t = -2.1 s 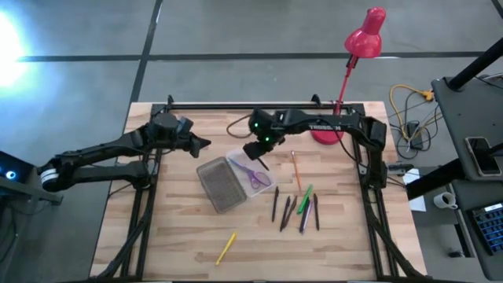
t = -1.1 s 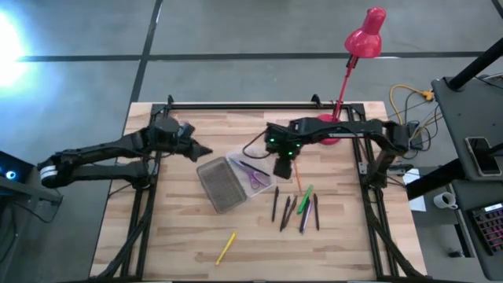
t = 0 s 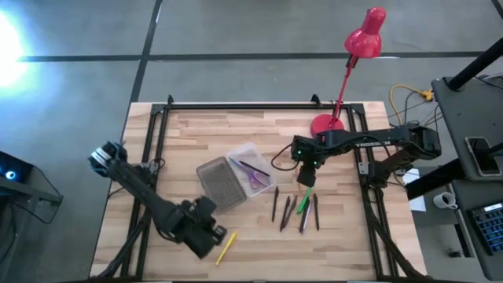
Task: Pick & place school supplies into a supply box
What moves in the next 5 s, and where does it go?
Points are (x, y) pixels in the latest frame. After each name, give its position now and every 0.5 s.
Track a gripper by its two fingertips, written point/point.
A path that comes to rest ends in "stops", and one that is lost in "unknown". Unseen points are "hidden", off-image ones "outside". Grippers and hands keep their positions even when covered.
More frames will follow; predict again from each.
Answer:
yellow pencil: (226, 248) (226, 248) hidden hidden hidden (226, 248) (233, 234) (241, 219) (246, 204) (246, 190) (247, 176)
robot's left gripper: (215, 221)/(215, 221) (211, 242)/(217, 247) (228, 250)/(235, 255) (230, 251)/(236, 254) (237, 246)/(237, 246) (232, 245)/(235, 246) (225, 243)/(234, 247) (231, 246)/(231, 246) (248, 180)/(249, 180) (246, 166)/(248, 165) (248, 164)/(252, 162)
robot's right gripper: (301, 173)/(303, 167) (310, 174)/(312, 169) (316, 170)/(317, 165) (314, 163)/(315, 157) (315, 161)/(316, 156) (315, 160)/(316, 156) (315, 159)/(316, 155) (315, 158)/(316, 154) (321, 146)/(323, 144) (325, 164)/(327, 161) (324, 187)/(331, 183)

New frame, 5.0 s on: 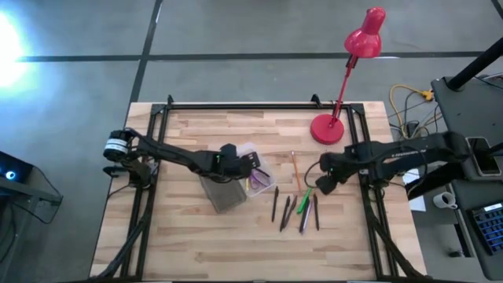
black pen: (317, 212) (318, 212) (318, 209) (310, 194) (297, 180) (264, 170) stops
robot's left gripper: (248, 164)/(252, 162) (247, 157)/(252, 156) (244, 153)/(249, 153) (241, 149)/(246, 150) (236, 156)/(241, 157) (228, 163)/(232, 164) (226, 169)/(231, 170) (241, 178)/(245, 179) (266, 195)/(271, 196) (275, 207)/(282, 209) (272, 205)/(278, 207)
robot's right gripper: (324, 187)/(331, 183) (318, 205)/(326, 202) (318, 209)/(323, 208) (320, 198)/(321, 198) (292, 171)/(292, 170) (256, 168)/(256, 168) (253, 168)/(257, 165) (280, 158)/(286, 152) (316, 174)/(322, 169) (325, 180)/(331, 174) (325, 180)/(331, 174)

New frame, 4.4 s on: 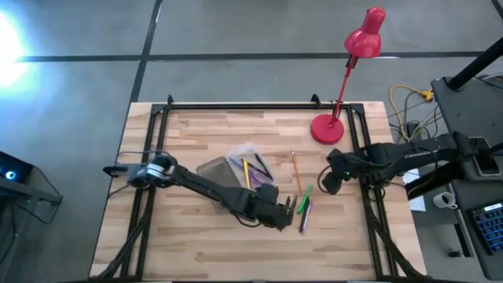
robot's left gripper: (276, 206)/(283, 208) (272, 206)/(279, 208) (273, 200)/(277, 202) (272, 201)/(273, 202) (282, 198)/(282, 198) (269, 175)/(269, 175) (281, 192)/(284, 193) (275, 179)/(277, 180) (235, 162)/(235, 162) (205, 163)/(204, 164) (193, 165)/(192, 166)
robot's right gripper: (325, 181)/(330, 175) (326, 180)/(331, 174) (325, 178)/(331, 173) (326, 179)/(332, 174) (326, 179)/(332, 174) (325, 177)/(331, 172) (326, 177)/(333, 172) (326, 180)/(332, 174) (324, 180)/(330, 174) (313, 173)/(318, 168) (309, 179)/(316, 177)

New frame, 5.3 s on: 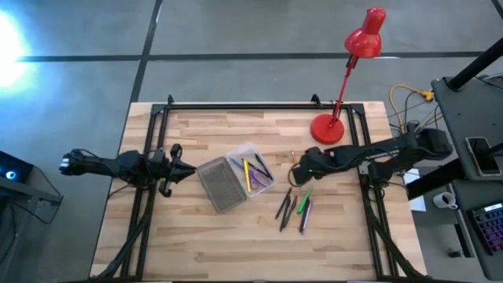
orange pencil: (296, 172) (296, 172) (296, 172) (299, 171) (283, 161) (264, 154) (258, 164) (252, 173) stops
robot's left gripper: (197, 170)/(197, 172) (201, 173)/(200, 175) (197, 169)/(197, 170) (198, 169)/(198, 170) (199, 170)/(199, 171) (203, 173)/(203, 175) (205, 176)/(205, 178) stops
robot's right gripper: (302, 175)/(309, 173) (293, 170)/(301, 168) (294, 169)/(299, 168) (299, 168)/(299, 167) (287, 157)/(287, 157) (258, 158)/(258, 158) (254, 166)/(254, 165) (284, 166)/(284, 165) (299, 185)/(294, 176) (289, 192)/(284, 185) (286, 202)/(281, 196)

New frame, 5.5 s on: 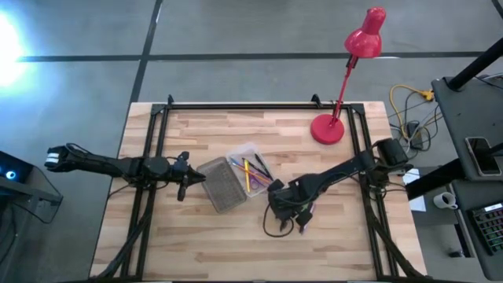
black pen: hidden (284, 203) hidden (261, 173) (259, 170) stops
green pen: hidden hidden (307, 200) (306, 199) (306, 199) (306, 199) (306, 199) hidden hidden hidden (320, 201)
robot's right gripper: (284, 210)/(279, 205) (284, 211)/(280, 206) (283, 200)/(282, 198) (276, 203)/(276, 203) (248, 162)/(248, 162) (252, 163)/(255, 160) (295, 189)/(291, 182) (300, 211)/(296, 205) (299, 214)/(295, 208) (299, 208)/(298, 207) (274, 175)/(274, 175)

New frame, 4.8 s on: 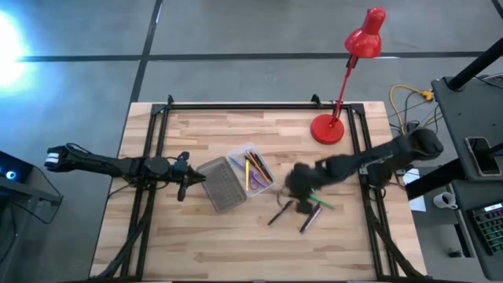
gray pen: hidden (256, 170) (247, 168) (237, 169) stops
dark ballpoint pen: (281, 212) (281, 212) (281, 212) (281, 212) (281, 212) (281, 212) hidden (259, 170) (256, 171) stops
robot's right gripper: (290, 196)/(290, 196) (256, 174)/(257, 174) (254, 171)/(259, 167) (290, 202)/(284, 193) (286, 211)/(282, 204) (285, 206)/(284, 205) (272, 197)/(272, 196) (257, 174)/(259, 173) (266, 178)/(265, 171) (315, 184)/(315, 176) (328, 198)/(328, 191)

